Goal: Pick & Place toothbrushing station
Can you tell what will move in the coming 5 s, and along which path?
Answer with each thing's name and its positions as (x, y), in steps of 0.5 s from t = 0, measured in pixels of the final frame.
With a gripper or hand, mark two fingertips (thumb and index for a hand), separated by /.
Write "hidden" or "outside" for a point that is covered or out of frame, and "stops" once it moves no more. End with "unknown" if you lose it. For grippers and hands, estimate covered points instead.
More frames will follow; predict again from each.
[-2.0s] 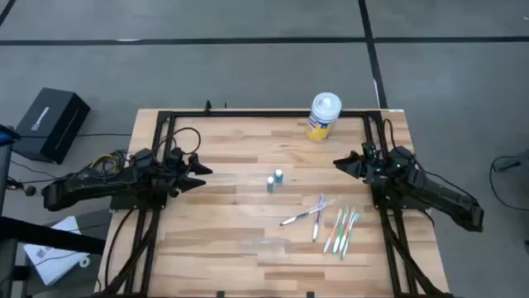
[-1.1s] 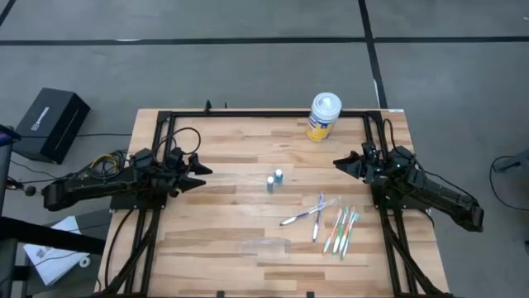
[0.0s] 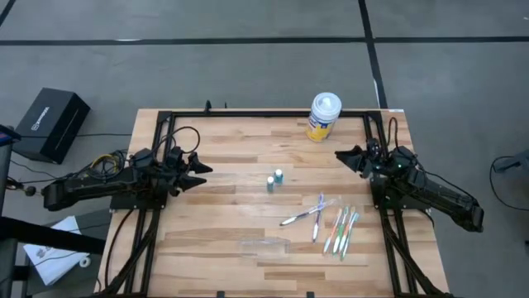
hand on the left: outside (479, 176)/(469, 178) (379, 83)/(376, 90) (279, 31)/(273, 34) outside outside outside outside outside outside outside
robot's left gripper: (213, 170)/(208, 180) (210, 156)/(206, 166) (189, 129)/(184, 137) (179, 118)/(175, 123) (193, 124)/(190, 129) (237, 143)/(239, 151) (263, 160)/(266, 171) (265, 169)/(269, 179) (267, 171)/(271, 180) stops
robot's right gripper: (336, 154)/(335, 151) (341, 143)/(339, 141) (365, 123)/(362, 119) (340, 103)/(339, 98) (327, 90)/(327, 85) (316, 77)/(318, 72) (322, 78)/(324, 72) stops

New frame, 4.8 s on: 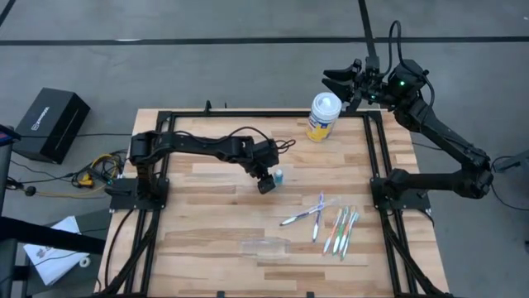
small blue bottle with white cap: hidden hidden hidden hidden hidden (274, 188) (266, 223) (258, 240) (255, 247) stops
robot's left gripper: (267, 175)/(272, 184) (268, 174)/(273, 183) (267, 175)/(271, 183) (270, 177)/(272, 180) (271, 173)/(273, 176) (269, 173)/(270, 177) (266, 222)/(265, 227) (259, 240)/(258, 245) (253, 241)/(252, 246) stops
robot's right gripper: (322, 80)/(323, 73) (322, 80)/(323, 73) (322, 80)/(323, 73) (322, 80)/(323, 73) (322, 80)/(323, 73) (324, 79)/(325, 71) (323, 84)/(322, 76) (312, 93)/(311, 86) (308, 99)/(307, 91) stops

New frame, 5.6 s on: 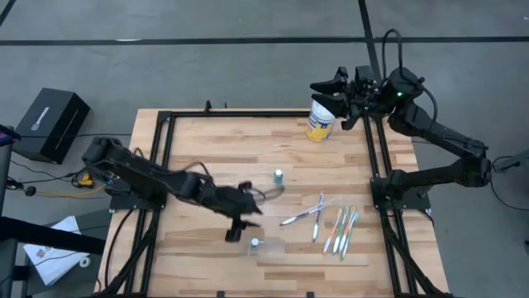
small blue bottle with white cap: (279, 176) (279, 176) (279, 176) (279, 176) (279, 176) (279, 176) (279, 176) (287, 174) (302, 168) (312, 163) (312, 163)
robot's left gripper: (262, 211)/(260, 222) (237, 141)/(241, 150) (238, 142)/(243, 150) (240, 144)/(245, 152) (215, 129)/(220, 137) (209, 137)/(215, 144) (210, 138)/(215, 145) (210, 138)/(215, 145) (210, 139)/(215, 146) (219, 148)/(223, 156) (219, 146)/(222, 155)
robot's right gripper: (312, 95)/(310, 86) (300, 147)/(301, 139) (284, 169)/(285, 161) (280, 168)/(281, 160) (275, 172)/(277, 165) (274, 170)/(276, 163) (277, 173)/(279, 166) (276, 173)/(278, 167) (270, 169)/(272, 163) (294, 168)/(297, 161) (317, 163)/(320, 157)

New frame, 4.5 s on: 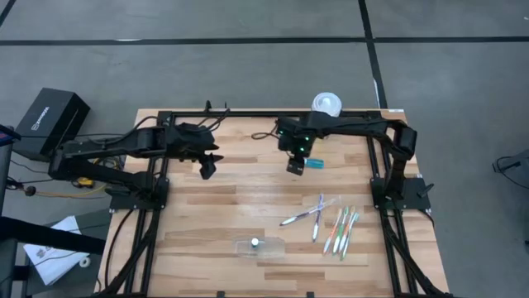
small blue bottle with white cap: (312, 163) (312, 163) (312, 163) (312, 159) (312, 158) (312, 158) (296, 161) (280, 163) (252, 142) (247, 149) (245, 143)
robot's left gripper: (219, 148)/(223, 156) (219, 146)/(222, 155) (218, 144)/(222, 153) (218, 144)/(222, 153) (218, 144)/(222, 152) (217, 142)/(221, 150) (217, 141)/(221, 150) (218, 140)/(223, 148) (227, 132)/(231, 138) (235, 133)/(235, 137) (235, 133)/(235, 137)
robot's right gripper: (294, 168)/(297, 161) (317, 163)/(320, 157) (311, 171)/(314, 165) (308, 170)/(311, 165) (308, 160)/(311, 154) (313, 161)/(316, 155) (305, 164)/(307, 161) (279, 164)/(280, 163) (252, 147)/(253, 145) (248, 151)/(248, 150) (245, 144)/(245, 143)

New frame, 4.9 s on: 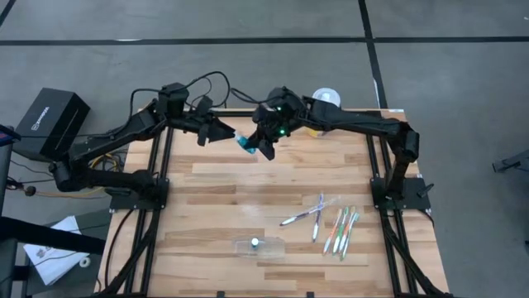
small blue bottle with white cap: (245, 143) (245, 142) (245, 140) (246, 139) (243, 146) (240, 169) (238, 201) (242, 225) (258, 235) (260, 241) (260, 241)
robot's left gripper: (235, 132)/(235, 136) (236, 131)/(236, 135) (241, 132)/(240, 136) (241, 129)/(241, 131) (240, 136)/(239, 138) (239, 163)/(238, 166) (238, 195)/(236, 199) (239, 222)/(236, 226) (260, 230)/(258, 235) (264, 237)/(262, 241) (264, 235)/(262, 240)
robot's right gripper: (245, 145)/(245, 143) (245, 145)/(245, 143) (245, 145)/(245, 143) (246, 144)/(246, 143) (248, 148)/(249, 139) (252, 134)/(254, 127) (253, 132)/(255, 125) (253, 133)/(255, 125) (253, 140)/(254, 131) (252, 145)/(253, 136) (251, 145)/(252, 136)

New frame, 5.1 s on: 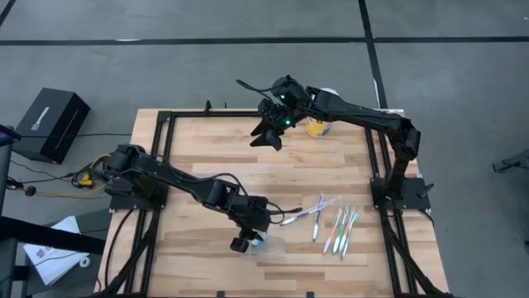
robot's left gripper: (264, 235)/(262, 239) (264, 239)/(262, 244) (268, 234)/(267, 239) (270, 235)/(268, 240) (271, 237)/(269, 243) (271, 238)/(269, 245) (272, 238)/(269, 245) (248, 214)/(247, 219) (224, 213)/(224, 215) (228, 219)/(228, 219) (243, 238)/(243, 238)
robot's right gripper: (251, 145)/(252, 136) (250, 148)/(251, 138) (250, 151)/(250, 142) (249, 154)/(249, 145) (249, 154)/(249, 145) (249, 155)/(249, 145) (250, 155)/(249, 146) (254, 156)/(255, 149) (290, 184)/(290, 184) (297, 214)/(297, 214) (301, 228)/(301, 228)

